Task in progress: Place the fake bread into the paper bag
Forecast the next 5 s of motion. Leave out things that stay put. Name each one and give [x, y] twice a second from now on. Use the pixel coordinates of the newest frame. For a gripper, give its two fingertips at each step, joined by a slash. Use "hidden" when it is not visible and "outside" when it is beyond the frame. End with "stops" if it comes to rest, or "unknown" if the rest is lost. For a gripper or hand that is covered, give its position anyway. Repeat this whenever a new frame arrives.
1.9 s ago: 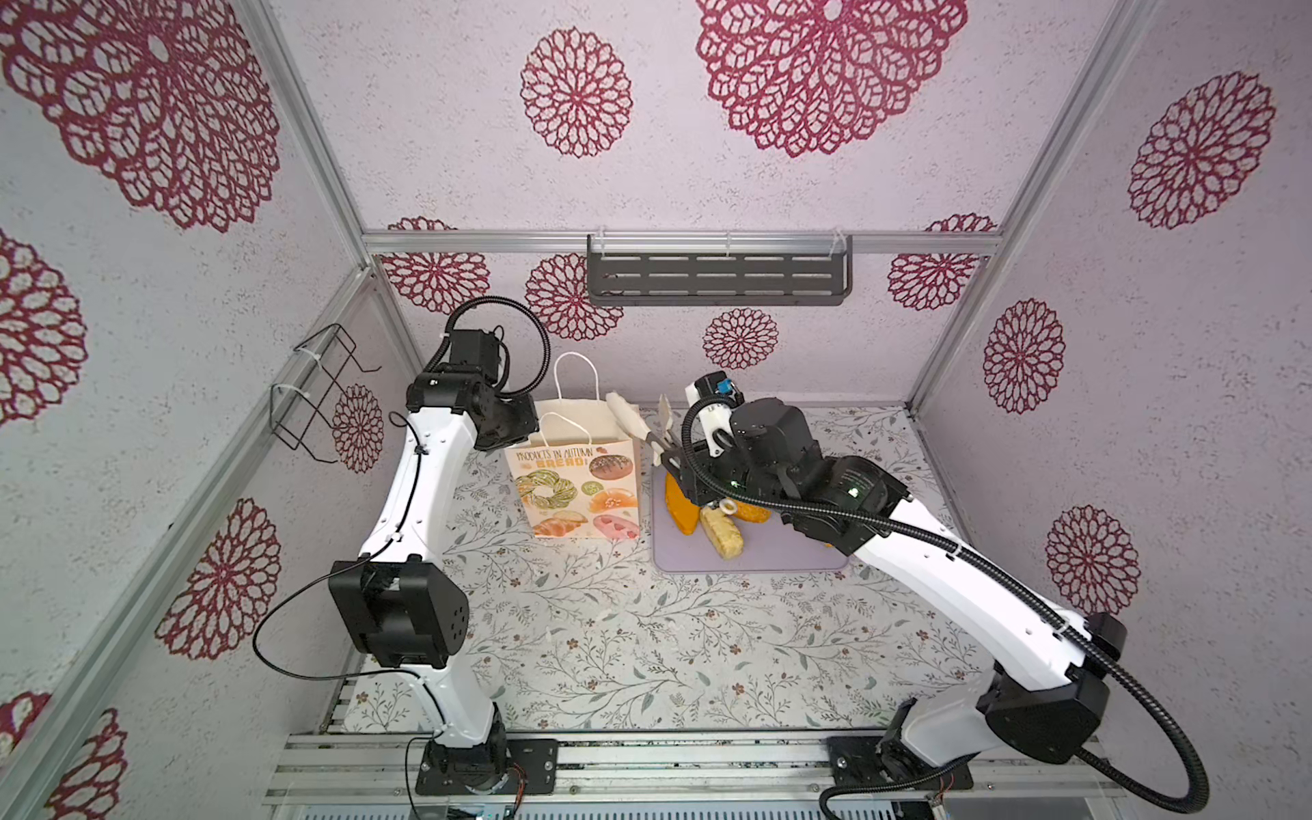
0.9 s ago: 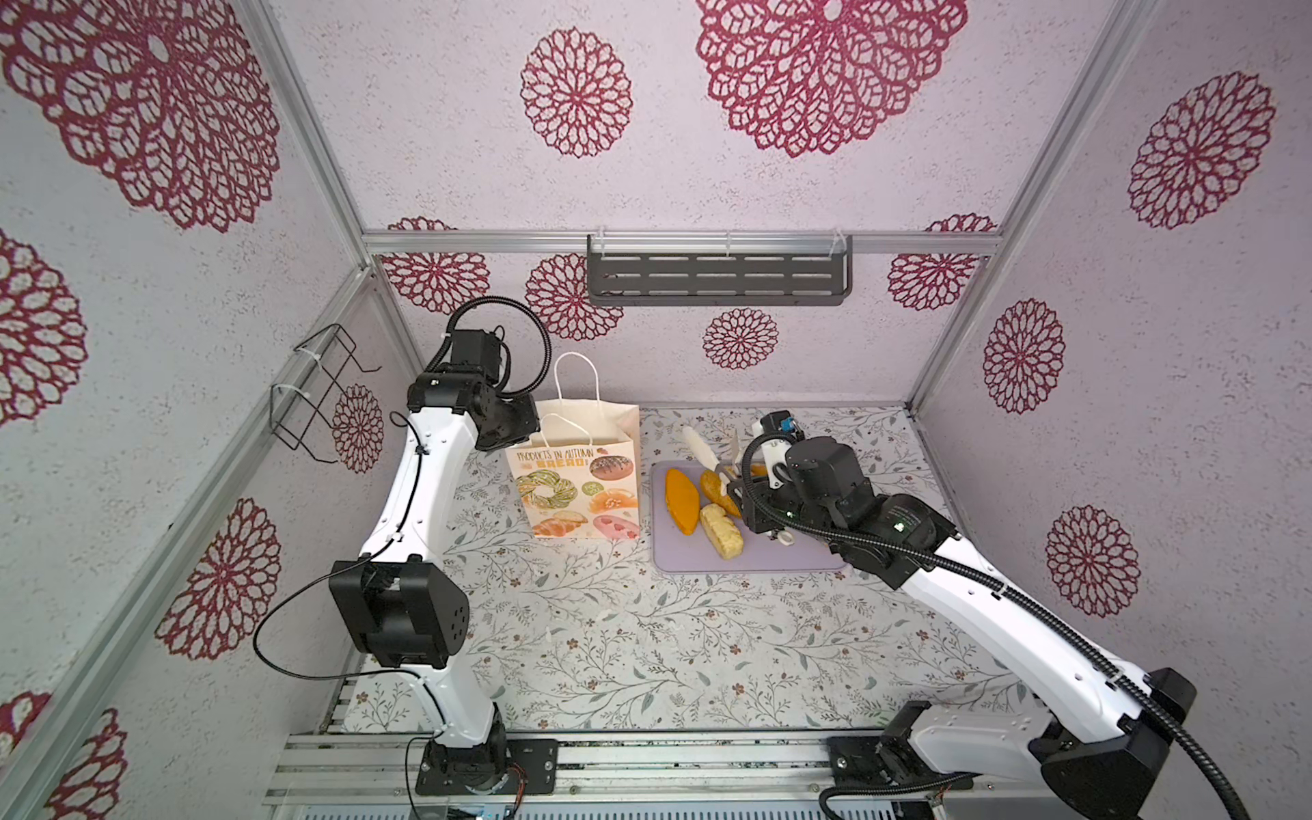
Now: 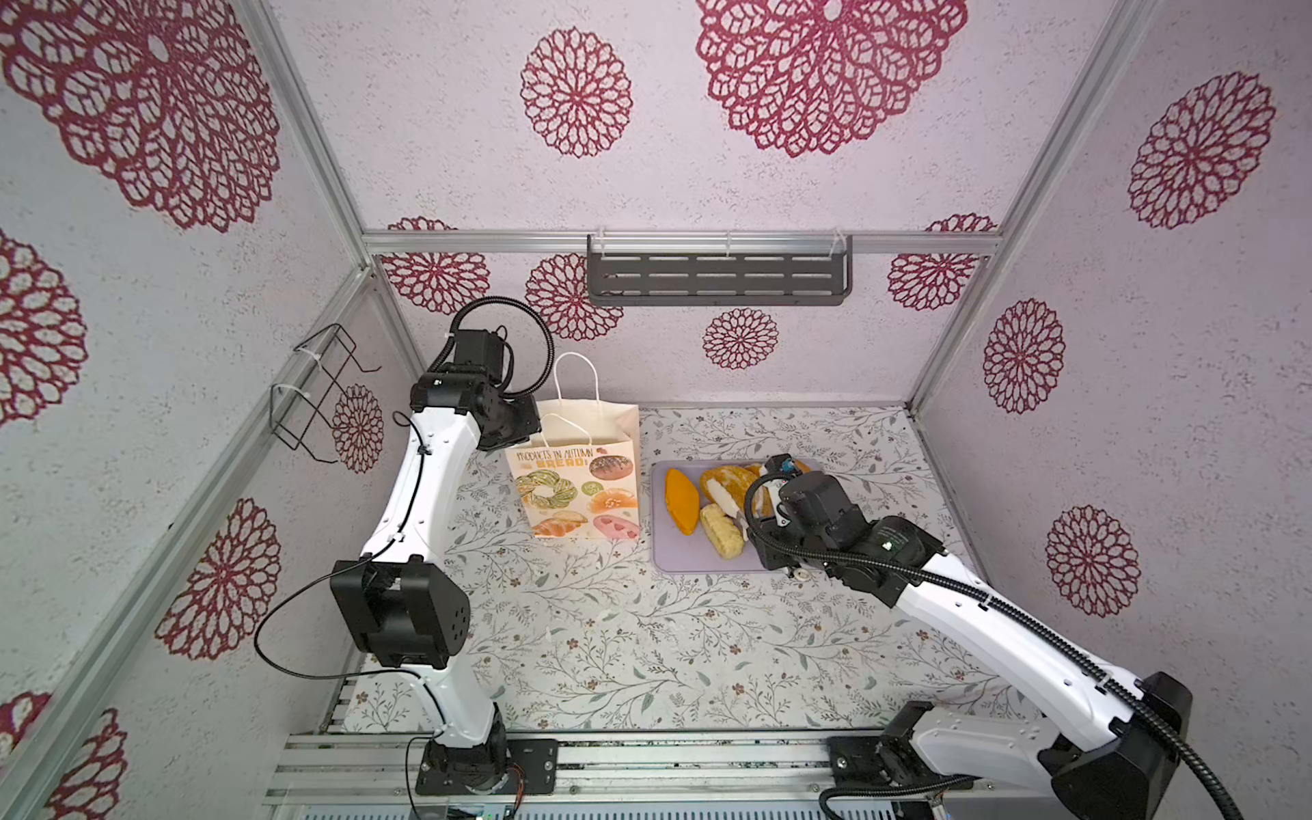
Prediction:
pale yellow ridged bread: [722, 531] [722, 531] [722, 531] [722, 531] [722, 531] [720, 530] [718, 513] [719, 497] [713, 467] [697, 430] [680, 412]
white-tipped tongs: [750, 521] [751, 536] [752, 551] [750, 555] [747, 557] [746, 556] [746, 548] [747, 540] [743, 516] [730, 484] [715, 465]
robot's right gripper: [750, 533]/[773, 528] [752, 556]/[776, 550] [750, 568]/[771, 563] [746, 576]/[766, 572] [741, 580]/[760, 575] [743, 576]/[755, 573] [742, 559]/[753, 557] [745, 553]/[756, 551] [743, 528]/[754, 526] [730, 501]/[742, 498] [716, 477]/[728, 473]

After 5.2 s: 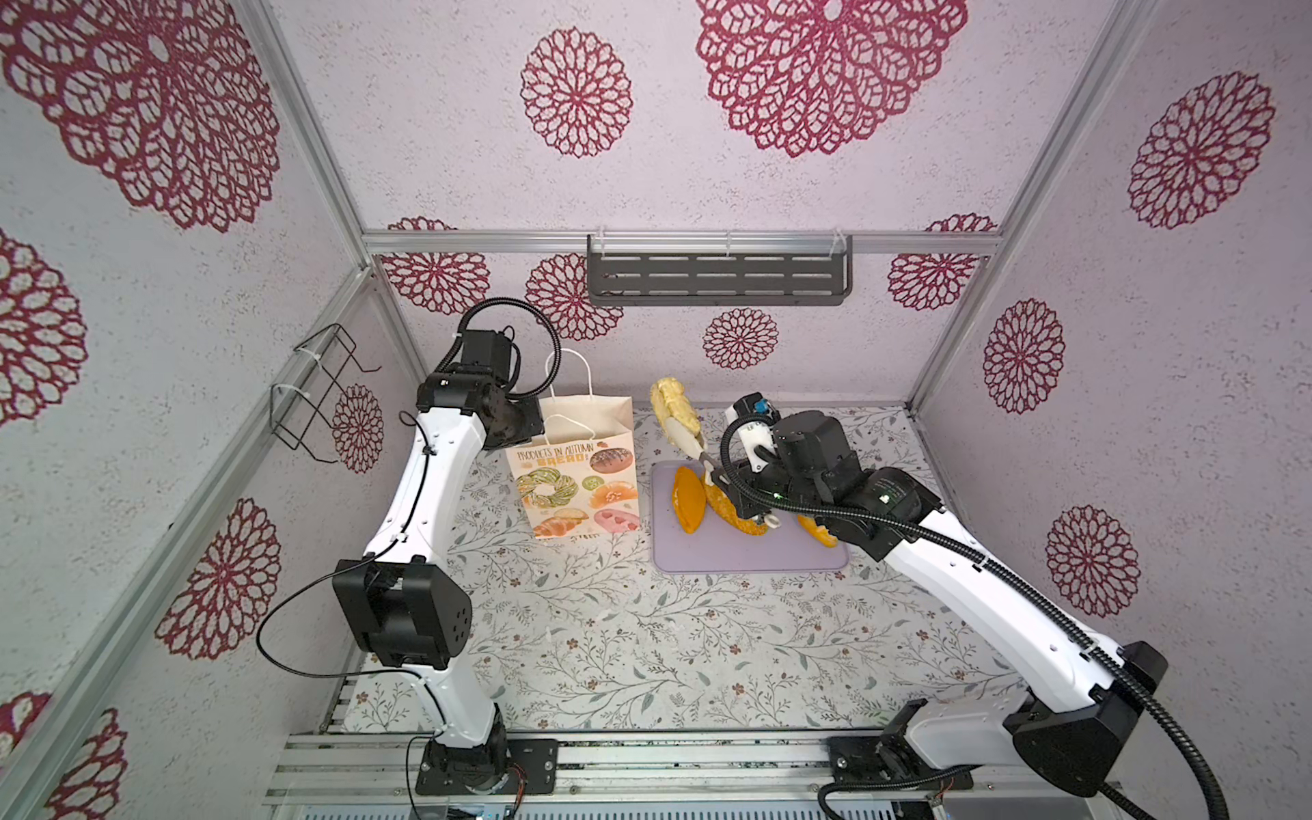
pale yellow ridged bread: [674, 408] [646, 394] [617, 387] [605, 391] [588, 390] [577, 402] [574, 410] hidden hidden hidden hidden
white-tipped tongs: [709, 461] [685, 447] [658, 435] [646, 433] [631, 428] [618, 434] [615, 438] [616, 436] [620, 430] [637, 418] [693, 429]
robot's right gripper: [714, 476]/[726, 471] [700, 467]/[711, 459] [677, 451]/[686, 442] [667, 449]/[676, 439] [650, 445]/[658, 435] [637, 451]/[644, 440] [637, 456]/[644, 445] [635, 455]/[647, 437] [636, 444]/[654, 422] [647, 426]/[668, 407] [699, 441]/[723, 426]

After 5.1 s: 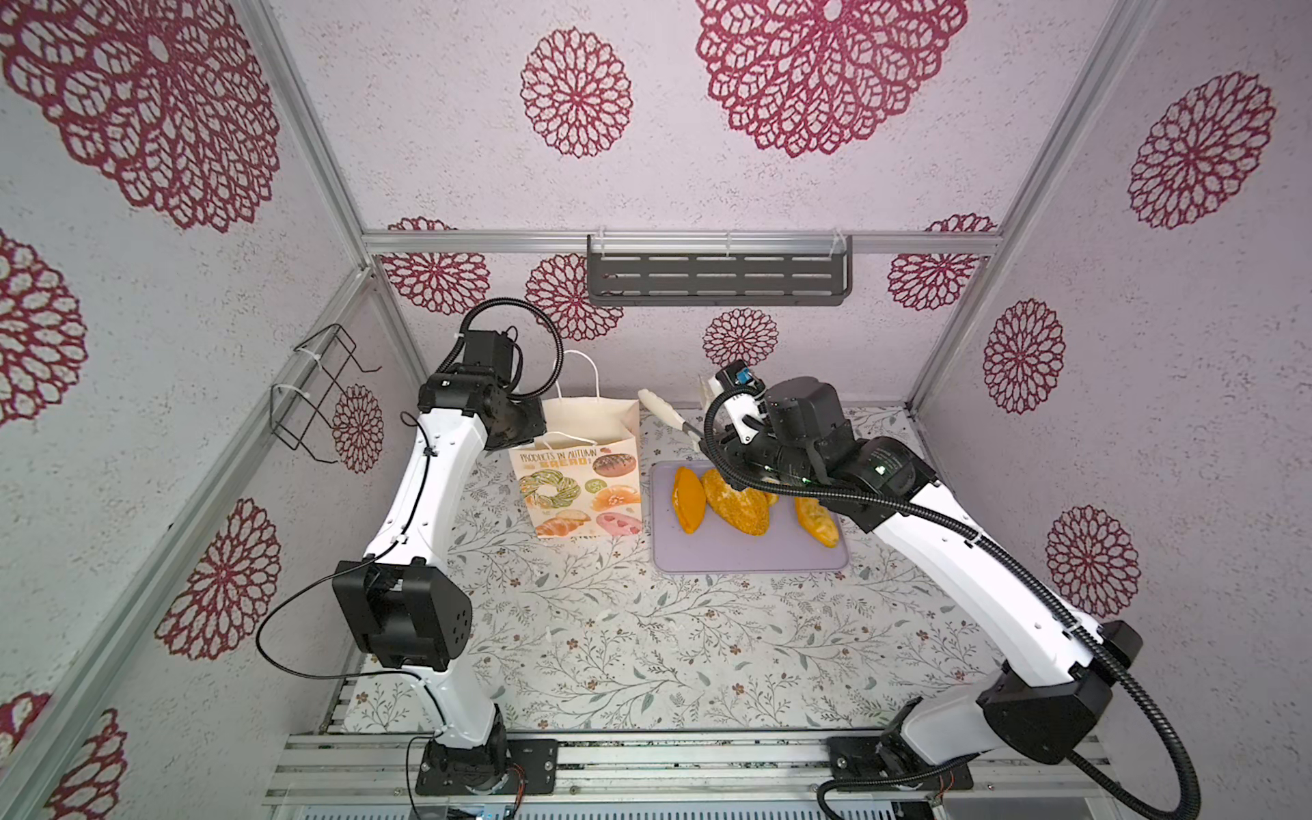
white-tipped tongs: [701, 430] [722, 469] [734, 491] [731, 504] [721, 512] [712, 517] [705, 521] [705, 523] [703, 523] [706, 519] [713, 515]
robot's right gripper: [703, 445]/[728, 430] [719, 481]/[744, 474] [728, 499]/[753, 496] [723, 507]/[747, 507] [713, 523]/[736, 524] [703, 529]/[725, 530] [695, 530]/[717, 531] [697, 532]/[716, 532] [701, 530]/[713, 531] [704, 527]/[715, 527] [709, 519]/[720, 519]

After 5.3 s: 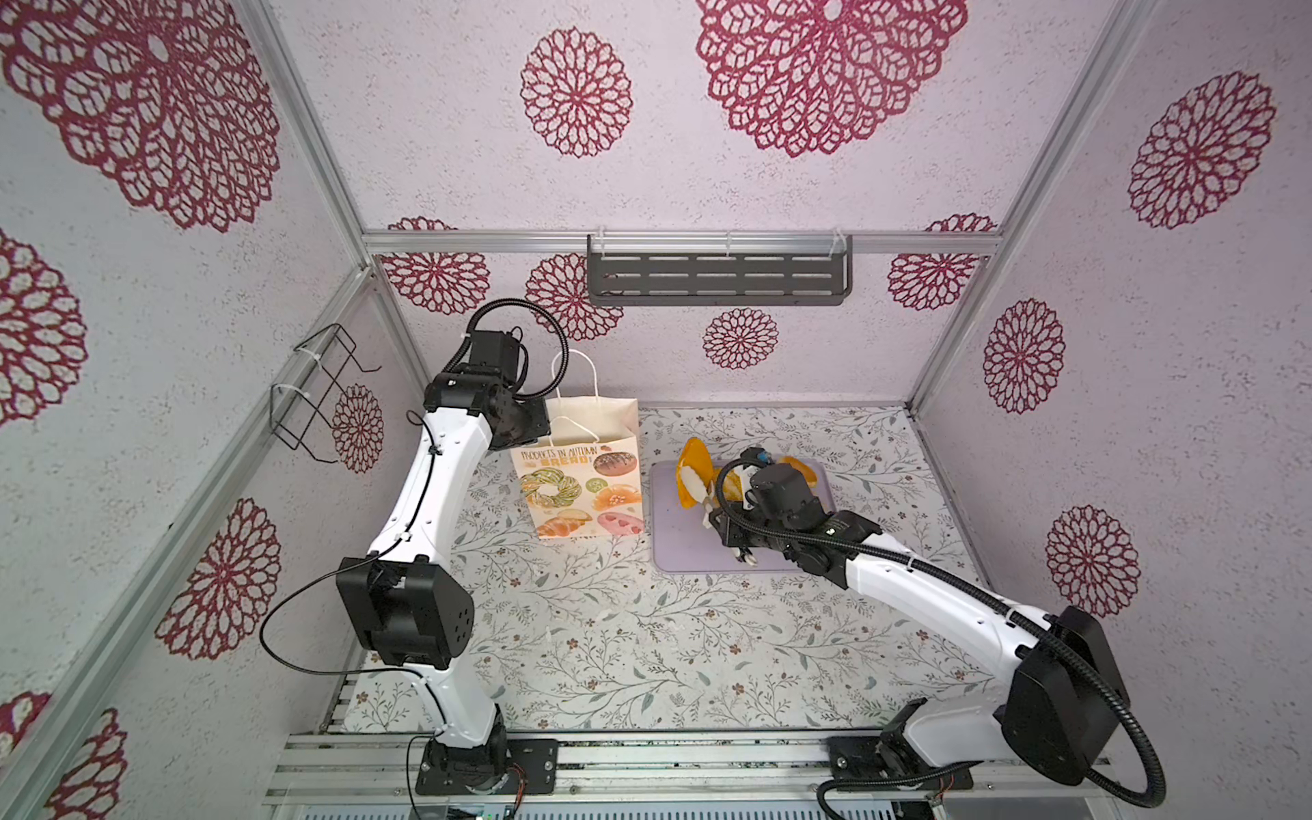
orange oval bread: [695, 471] [695, 454] [689, 430] [676, 402] [651, 383] [622, 385] [601, 393] hidden hidden hidden hidden
white-tipped tongs: [718, 512] [721, 503] [719, 480] [708, 454] [684, 436] [656, 435] [637, 439] [630, 440] [626, 438] [628, 437] [662, 438]
robot's right gripper: [712, 517]/[723, 517] [715, 506]/[726, 507] [715, 499]/[726, 499] [708, 456]/[719, 454] [681, 450]/[693, 447] [660, 443]/[672, 439] [639, 451]/[650, 445] [636, 457]/[647, 451] [633, 459]/[649, 450] [629, 454]/[652, 441] [657, 457]/[681, 444]

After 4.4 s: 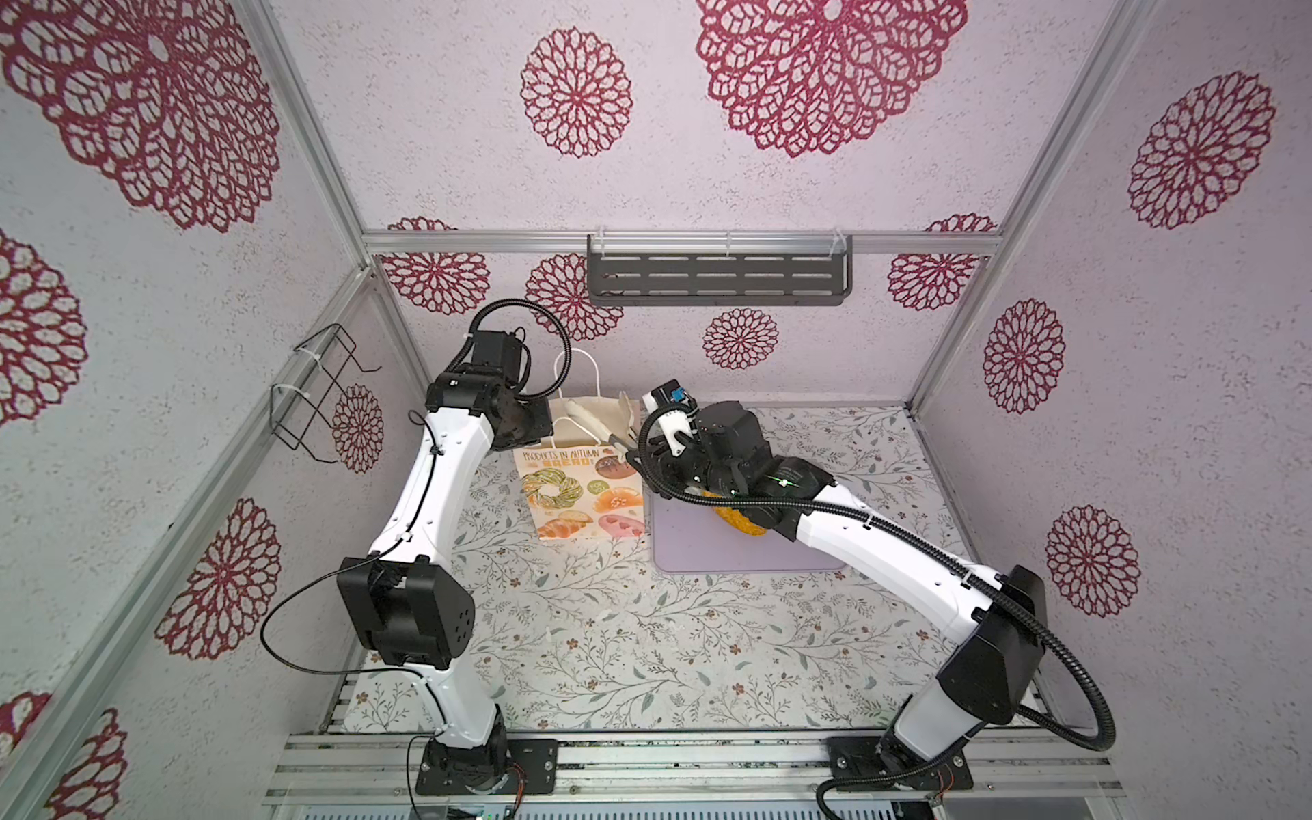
white-tipped tongs: [623, 437] [658, 438] [693, 448] [729, 472] [765, 496] [768, 512] [768, 524] [763, 525] stops
robot's right gripper: [629, 455]/[651, 442] [651, 456]/[674, 443] [702, 471]/[728, 459] [728, 484]/[755, 474] [755, 507]/[782, 501] [770, 522]/[797, 517] [767, 540]/[796, 534] [764, 546]/[793, 539] [753, 532]/[780, 523] [748, 527]/[773, 518] [748, 533]/[761, 529]

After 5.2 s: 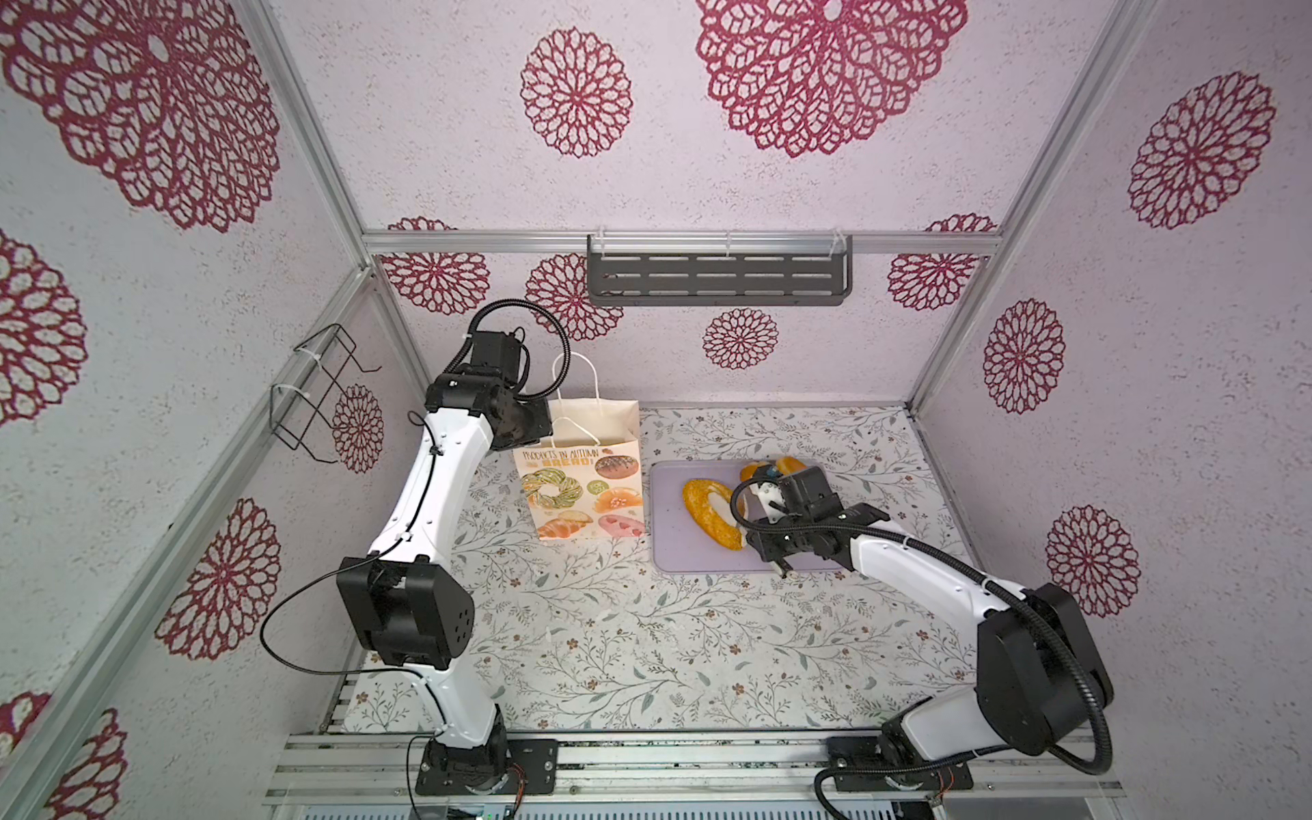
white-tipped tongs: [754, 525] [761, 535] [748, 543] [734, 552] [732, 553] [732, 553] [730, 553] [728, 547] [734, 547] [742, 519] [763, 529]
robot's right gripper: [748, 540]/[761, 536] [756, 546]/[767, 544] [758, 537]/[768, 537] [754, 529]/[769, 529] [747, 559]/[786, 558] [728, 582]/[771, 563] [718, 576]/[760, 556] [717, 575]/[754, 557] [723, 562]/[752, 549] [731, 540]/[763, 533] [749, 550]/[779, 553]

